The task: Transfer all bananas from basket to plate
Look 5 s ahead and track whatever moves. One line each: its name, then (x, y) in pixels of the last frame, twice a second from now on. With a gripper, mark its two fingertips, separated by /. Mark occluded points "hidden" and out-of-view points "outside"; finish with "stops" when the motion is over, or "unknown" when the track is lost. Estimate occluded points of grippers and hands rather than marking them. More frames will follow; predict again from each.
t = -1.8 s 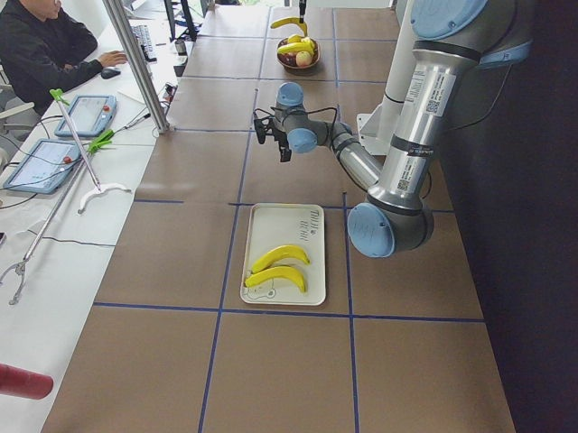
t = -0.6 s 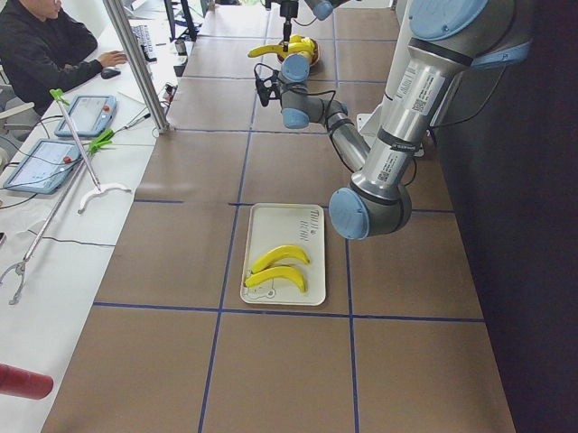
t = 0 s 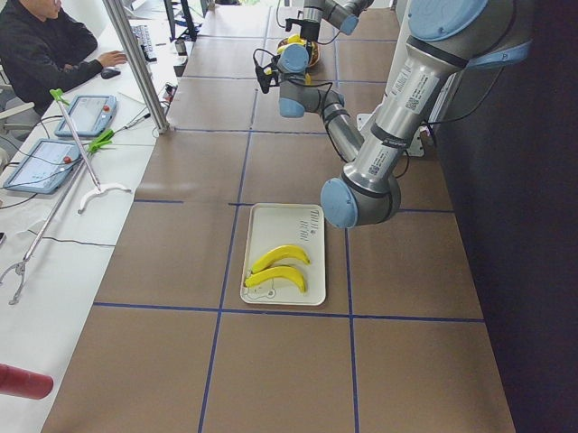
yellow banana with brown spots: (289, 73) hidden hidden hidden hidden hidden (273, 177) (274, 200) (277, 232) (281, 235) (284, 236)
robot's left gripper: (283, 94)/(275, 71) (285, 90)/(276, 69) (293, 89)/(284, 68) (296, 89)/(288, 69) (293, 85)/(290, 78) (287, 92)/(284, 85) (267, 145)/(265, 138) (268, 216)/(266, 208) (270, 235)/(268, 228) (277, 235)/(275, 228) (282, 237)/(277, 218)
robot's right gripper: (304, 74)/(303, 74) (310, 80)/(309, 80) (313, 83)/(312, 83) (314, 83)/(312, 83) (316, 82)/(314, 83) (317, 76)/(313, 78) (312, 61)/(310, 60) (303, 56)/(303, 54) stops

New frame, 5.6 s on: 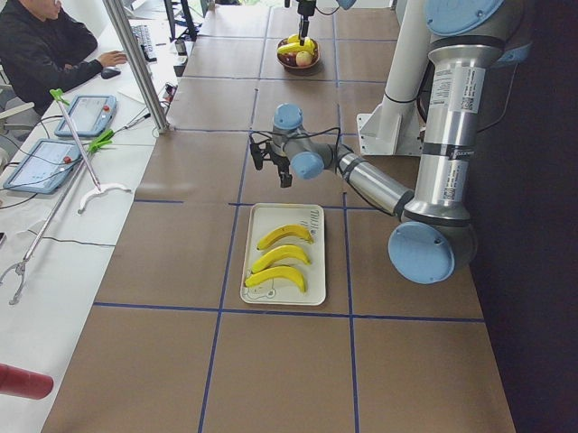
bright yellow banana: (295, 48) (295, 48) (295, 48) (295, 48) (295, 48) (294, 44) (290, 38) (287, 32) (288, 44) (291, 62) (302, 78)
robot's left gripper: (284, 185)/(277, 164) (285, 160)/(278, 141) (286, 157)/(278, 138) (286, 156)/(279, 137) (287, 155)/(280, 136) (287, 154)/(280, 135) (287, 154)/(280, 134) (287, 152)/(280, 133) (287, 141)/(280, 121) (287, 116)/(279, 95) (289, 93)/(280, 71)
robot's right gripper: (302, 45)/(301, 39) (299, 40)/(299, 33) (301, 43)/(300, 33) (302, 47)/(301, 36) (305, 51)/(303, 41) (305, 49)/(305, 44) (303, 39)/(303, 35) (300, 32)/(300, 29) (290, 45)/(290, 45) (300, 65)/(301, 66) (312, 81)/(312, 82)

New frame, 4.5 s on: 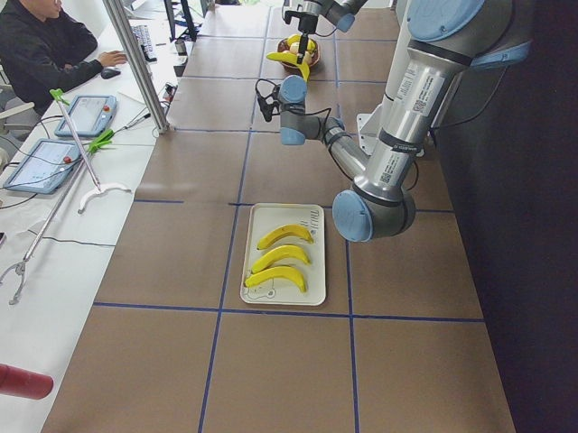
bright yellow banana: (290, 60) (301, 77) (305, 86) (304, 89) (304, 89) (304, 89) (288, 104) (279, 141) (278, 189) (280, 201) (281, 209)
robot's left gripper: (287, 119)/(279, 98) (289, 94)/(280, 72) (292, 96)/(283, 75) (298, 97)/(290, 76) (297, 91)/(293, 81) (295, 89)/(292, 82) (279, 101)/(276, 93) (263, 142)/(260, 135) (266, 197)/(264, 190) (271, 214)/(267, 207) (273, 215)/(265, 196)
robot's right gripper: (299, 64)/(300, 65) (312, 80)/(312, 81) (316, 91)/(316, 92) (316, 92)/(315, 93) (316, 93)/(316, 94) (317, 88)/(316, 91) (317, 76)/(316, 79) (308, 55)/(309, 57) (294, 51)/(295, 48) (287, 45)/(287, 39) (280, 32)/(281, 25)

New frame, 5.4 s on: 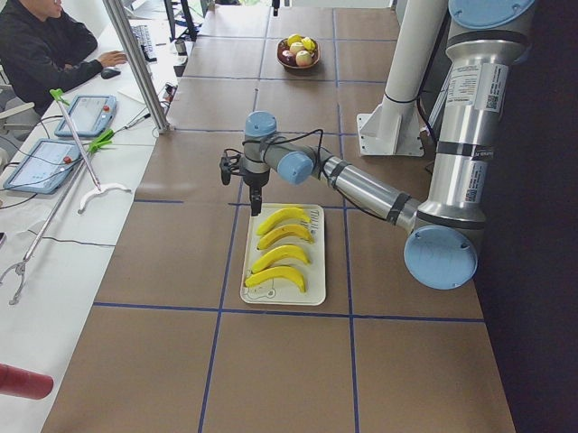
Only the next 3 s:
robot's left gripper: (255, 215)/(254, 194) (237, 245)/(244, 221) (247, 297)/(255, 266) (252, 309)/(258, 277) (254, 313)/(259, 281) (256, 317)/(261, 284) (257, 318)/(262, 285)
robot's right gripper: (276, 16)/(275, 7) (279, 3)/outside outside (284, 2)/outside outside stops

